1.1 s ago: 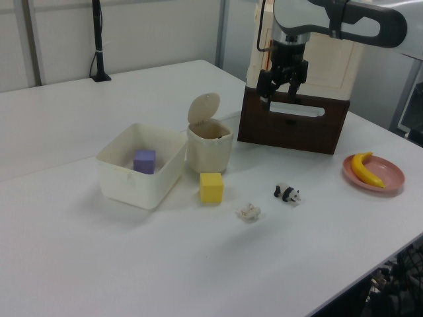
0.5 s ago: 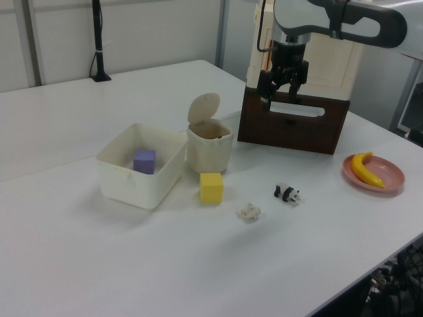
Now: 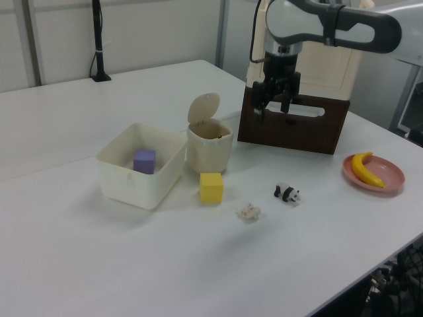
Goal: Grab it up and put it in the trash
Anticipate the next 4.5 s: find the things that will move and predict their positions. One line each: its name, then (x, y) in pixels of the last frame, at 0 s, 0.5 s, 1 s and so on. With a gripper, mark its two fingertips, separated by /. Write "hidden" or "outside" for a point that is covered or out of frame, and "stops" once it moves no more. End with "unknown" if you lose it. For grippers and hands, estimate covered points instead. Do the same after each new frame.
crumpled white paper: (249, 212) (249, 212) (249, 212) (249, 212) (249, 213) (240, 167) (232, 125) hidden hidden hidden
gripper: (284, 112)/(261, 121) (268, 148)/(246, 159) (255, 188)/(235, 201) (257, 204)/(242, 216) (252, 211)/(248, 214) (241, 171)/(238, 173) (236, 113)/(231, 115) (227, 105)/(215, 110) (237, 111)/(221, 118) (274, 105)/(251, 114)

